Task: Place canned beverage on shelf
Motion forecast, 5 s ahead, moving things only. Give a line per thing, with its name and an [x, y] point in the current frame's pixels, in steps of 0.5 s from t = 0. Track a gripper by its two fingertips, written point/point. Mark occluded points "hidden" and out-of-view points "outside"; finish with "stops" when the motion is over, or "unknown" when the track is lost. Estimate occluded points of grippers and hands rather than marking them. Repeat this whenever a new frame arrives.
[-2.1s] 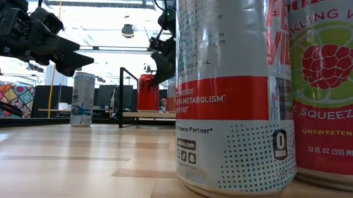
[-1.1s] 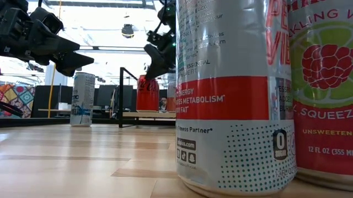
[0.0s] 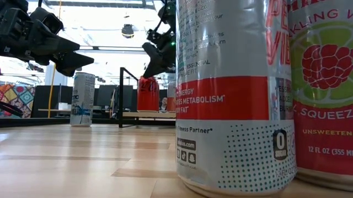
robot's right gripper: [143, 79]/[143, 79] [141, 91]/[141, 91] [139, 89]/[140, 89] [176, 47]/[176, 48] [278, 26]/[278, 27] outside outside outside outside outside outside

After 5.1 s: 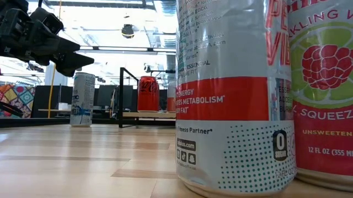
raspberry lime Spindrift can: [330, 84] [330, 84] [330, 84] [330, 84] [330, 84] [333, 84] [332, 83] [296, 36] [219, 34] hidden hidden
robot's right gripper: outside outside outside/[264, 3] outside/[272, 1] outside/[263, 23] outside/[263, 45] [335, 30]/[262, 72] outside/[270, 27] [205, 27]/[194, 34] [182, 57]/[180, 61] [179, 77]/[178, 79]

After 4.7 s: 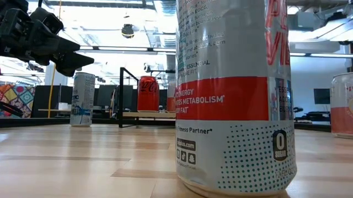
robot's right gripper: [183, 72]/[182, 74] [180, 81]/[178, 81] [184, 87]/[183, 88] [179, 76]/[179, 77] [178, 52]/[182, 55] [198, 49]/[200, 52] [204, 75]/[210, 73] [204, 87]/[204, 87] [198, 88]/[198, 88] [192, 83]/[192, 83] [195, 88]/[195, 88]

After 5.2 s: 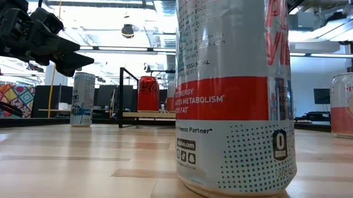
raspberry lime Spindrift can: [184, 92] [180, 94] [178, 94] [173, 94] [172, 94] [172, 94] [172, 94] [172, 94] stops
robot's right gripper: [195, 86]/[195, 86] [190, 90]/[190, 90] [184, 84]/[184, 84] [180, 91]/[180, 91] [170, 75]/[170, 75] [158, 66]/[158, 66] [160, 74]/[161, 74] [164, 79]/[165, 79] [168, 82]/[168, 82] [168, 86]/[168, 86] [172, 88]/[172, 88]

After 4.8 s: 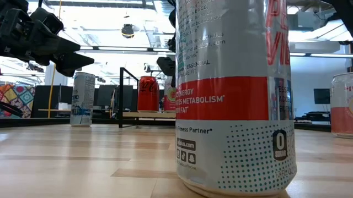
robot's left gripper: [93, 60]/[80, 49] [93, 60]/[80, 49] [93, 60]/[80, 49] [93, 61]/[80, 49] [93, 61]/[80, 49] [93, 61]/[80, 49] [93, 61]/[80, 49] [92, 66]/[84, 45] [89, 39]/[78, 14] outside outside
robot's right gripper: [171, 88]/[171, 88] [172, 89]/[172, 89] [173, 76]/[173, 76] outside outside outside outside outside outside [207, 2]/[205, 4] outside

